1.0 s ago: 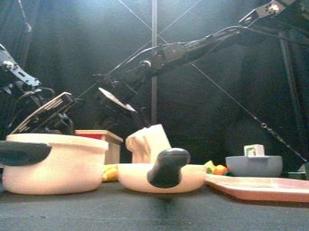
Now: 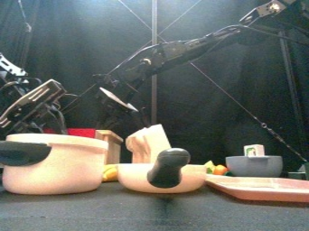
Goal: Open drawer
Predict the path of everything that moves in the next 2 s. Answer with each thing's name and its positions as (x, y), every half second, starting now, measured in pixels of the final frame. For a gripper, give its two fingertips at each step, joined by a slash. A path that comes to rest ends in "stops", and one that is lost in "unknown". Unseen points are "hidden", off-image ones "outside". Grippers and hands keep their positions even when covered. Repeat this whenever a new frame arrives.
red drawer: (73, 152) (70, 152) (66, 152) stops
left gripper: (66, 137)/(46, 140) (62, 134)/(39, 139) (59, 131)/(33, 138) (59, 119)/(37, 131) (64, 95)/(55, 117)

